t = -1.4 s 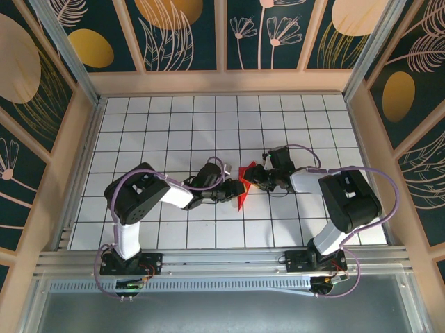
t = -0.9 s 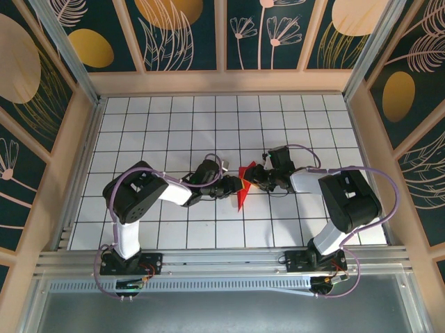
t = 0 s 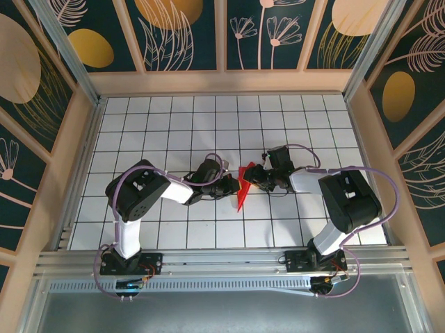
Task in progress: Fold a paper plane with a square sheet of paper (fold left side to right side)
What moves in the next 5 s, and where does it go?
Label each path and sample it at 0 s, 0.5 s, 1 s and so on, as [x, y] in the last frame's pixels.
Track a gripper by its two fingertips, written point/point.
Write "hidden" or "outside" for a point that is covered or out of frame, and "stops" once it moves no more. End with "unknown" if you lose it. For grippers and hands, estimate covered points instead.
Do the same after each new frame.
robot's left gripper: [240, 188]/[240, 188] [240, 188]/[240, 188] [240, 188]/[240, 188] [241, 188]/[241, 188] [241, 188]/[241, 188] [241, 188]/[241, 188] [241, 188]/[241, 188] [238, 186]/[240, 186] [238, 177]/[238, 177] [245, 184]/[245, 184] [246, 193]/[246, 193]

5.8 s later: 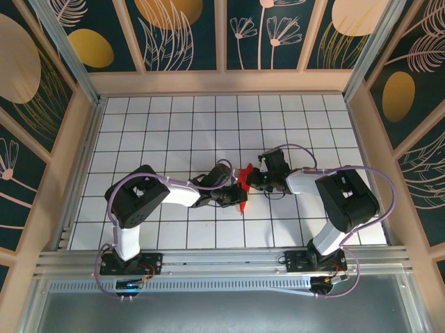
red paper plane: [244, 185] [245, 185] [238, 187] [237, 187] stops
robot's left gripper: [247, 199]/[247, 199] [248, 200]/[248, 200] [241, 203]/[241, 203] [240, 203]/[240, 203] [239, 203]/[239, 203] [238, 203]/[238, 203] [237, 203]/[237, 203] [237, 203]/[237, 203] [237, 203]/[237, 203] [235, 202]/[235, 202] [238, 205]/[238, 205]
robot's right gripper: [247, 182]/[247, 182] [252, 171]/[252, 171] [247, 186]/[247, 186] [240, 182]/[240, 182] [241, 183]/[241, 183] [246, 173]/[246, 173] [248, 165]/[248, 165] [246, 165]/[246, 165] [237, 185]/[237, 185] stops

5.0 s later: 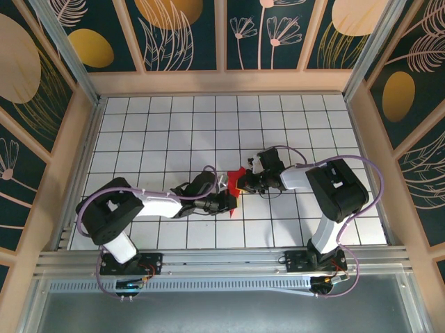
robot's left gripper: [238, 205]/[238, 205] [239, 210]/[239, 210] [238, 211]/[238, 211] [238, 212]/[238, 212] [238, 208]/[238, 208] [239, 211]/[239, 211] [237, 213]/[237, 213] [235, 215]/[235, 215] [235, 217]/[235, 217] [236, 215]/[236, 215] [235, 199]/[235, 199]

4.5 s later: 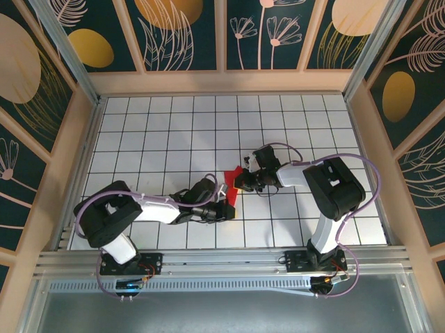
robot's left gripper: [236, 216]/[236, 216] [235, 199]/[235, 199] [238, 200]/[238, 200] [238, 202]/[238, 202] [238, 205]/[238, 205] [236, 210]/[236, 210] [241, 203]/[241, 203] [239, 212]/[239, 212] [236, 214]/[236, 214] [232, 221]/[232, 221] [227, 201]/[227, 201]

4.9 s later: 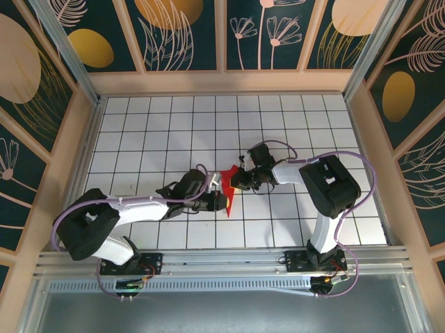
robot's left gripper: [228, 203]/[228, 203] [230, 203]/[230, 203] [228, 205]/[228, 205] [228, 204]/[228, 204] [228, 204]/[228, 204] [227, 202]/[227, 202] [228, 202]/[228, 202] [228, 202]/[228, 202] [228, 202]/[228, 202] [229, 197]/[231, 197] [189, 184]/[200, 181]
robot's right gripper: [231, 187]/[231, 187] [231, 187]/[231, 187] [235, 184]/[235, 184] [230, 193]/[230, 193] [230, 194]/[230, 194] [235, 181]/[235, 181] [237, 172]/[237, 172] [235, 170]/[235, 170] [241, 159]/[242, 159] [236, 175]/[236, 175] [223, 176]/[236, 175]

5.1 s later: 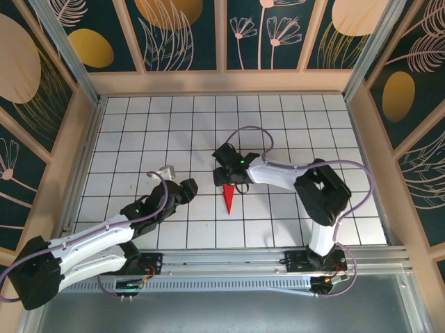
red paper plane: [228, 185] [231, 185] [229, 176] [230, 186] [235, 185] [236, 185] [237, 185] [237, 185] [235, 182] [236, 151] [236, 145]
robot's left gripper: [182, 186]/[193, 182] [174, 187]/[186, 182] [169, 181]/[186, 174] [165, 179]/[182, 171] [167, 182]/[184, 174] stops
robot's right gripper: [220, 179]/[235, 177] [230, 180]/[236, 179] [227, 166]/[228, 166] [233, 181]/[233, 181] [238, 181]/[243, 182] [241, 172]/[250, 172] [234, 190]/[243, 189] [237, 192]/[241, 191] [237, 193]/[239, 193] [235, 154]/[235, 154] [238, 154]/[238, 154]

